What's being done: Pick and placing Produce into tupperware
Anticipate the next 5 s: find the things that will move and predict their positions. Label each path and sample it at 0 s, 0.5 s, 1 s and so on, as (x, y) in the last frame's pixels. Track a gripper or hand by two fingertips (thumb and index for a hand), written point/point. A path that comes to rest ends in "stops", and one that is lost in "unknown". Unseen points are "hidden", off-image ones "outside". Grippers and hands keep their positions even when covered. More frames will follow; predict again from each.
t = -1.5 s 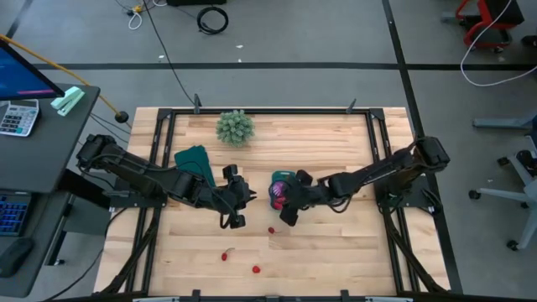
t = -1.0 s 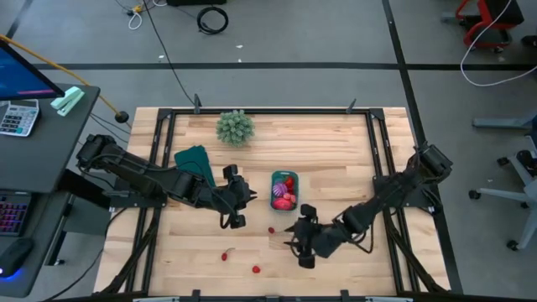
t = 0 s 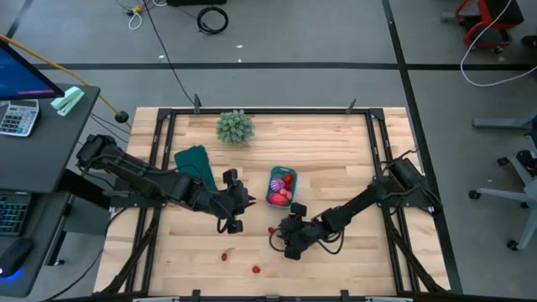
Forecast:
small dark red cherry: (271, 230) (273, 227) (274, 223) (278, 213) (282, 197) (283, 192) (283, 193) hidden hidden hidden (287, 188)
robot's left gripper: (256, 199)/(256, 201) (235, 220)/(235, 221) (229, 242)/(230, 245) (228, 254)/(229, 259) (223, 252)/(226, 261) (223, 253)/(228, 261) (224, 254)/(228, 261) (224, 254)/(228, 261) (225, 256)/(227, 259) (228, 252)/(230, 256) (248, 243)/(249, 246)
robot's right gripper: (278, 235)/(279, 225) (278, 232)/(278, 229) (273, 235)/(273, 235) (288, 206)/(288, 206) (288, 184)/(288, 184) (287, 183)/(287, 182) (284, 187)/(286, 183) (281, 192)/(283, 186) (280, 229)/(281, 223) (321, 291)/(319, 284) (326, 291)/(324, 285)

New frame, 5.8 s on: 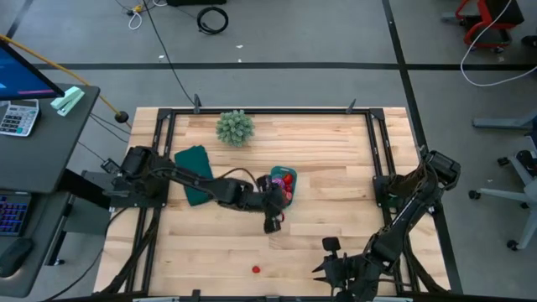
red cherry with stem: (282, 217) (279, 200) (280, 198) (281, 195) (282, 193) (282, 193) (282, 193) (282, 193) (282, 193) hidden hidden
robot's left gripper: (285, 202)/(286, 206) (273, 185)/(274, 188) (273, 193)/(275, 200) (271, 223)/(271, 230) (246, 218)/(247, 225) (232, 217)/(233, 223) (228, 224)/(230, 230) stops
robot's right gripper: (314, 279)/(313, 273) (314, 280)/(313, 273) (313, 278)/(312, 271) (296, 255)/(297, 249) (271, 270)/(269, 260) (258, 281)/(253, 267) (258, 276)/(254, 263) (257, 270)/(255, 264) (265, 228)/(265, 221) (276, 185)/(279, 179) (288, 180)/(291, 175)

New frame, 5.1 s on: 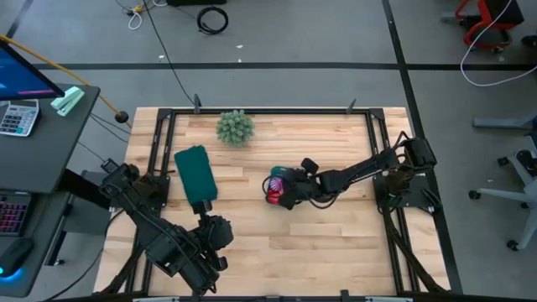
robot's left gripper: (230, 222)/(231, 226) (230, 222)/(231, 226) (230, 223)/(231, 226) (233, 226)/(234, 229) (213, 194)/(214, 196) (205, 190)/(206, 193) (194, 204)/(194, 207) (211, 228)/(211, 230) (213, 202)/(213, 204) (207, 191)/(206, 193) (208, 189)/(207, 191)
robot's right gripper: (285, 180)/(288, 175) (281, 181)/(286, 173) (280, 196)/(283, 187) (305, 212)/(306, 202) (330, 204)/(330, 193) (330, 223)/(326, 212) (338, 220)/(333, 210) (339, 214)/(335, 204) (337, 211)/(333, 201) (334, 205)/(332, 195) (329, 209)/(327, 199)

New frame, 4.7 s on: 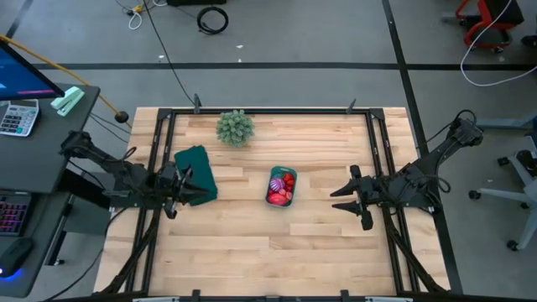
robot's left gripper: (208, 191)/(207, 193) (209, 189)/(208, 192) (205, 186)/(204, 188) (203, 185)/(202, 187) (204, 187)/(203, 189) (195, 179)/(194, 181) (195, 177)/(194, 179) (202, 183)/(201, 186) (203, 185)/(203, 188) (206, 189)/(206, 191) (206, 188)/(206, 191)
robot's right gripper: (332, 206)/(331, 196) (329, 209)/(328, 199) (344, 196)/(342, 186) (344, 195)/(342, 185) (345, 193)/(343, 183) (356, 183)/(354, 174) (351, 187)/(349, 178) (343, 196)/(341, 186) (339, 198)/(337, 189) (339, 203)/(337, 194) (339, 204)/(337, 194)

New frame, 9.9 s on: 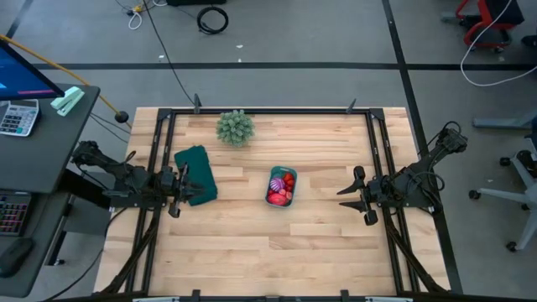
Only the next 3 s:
gloved hand: outside (1, 267)/(12, 254) (2, 254)/(18, 243) stops

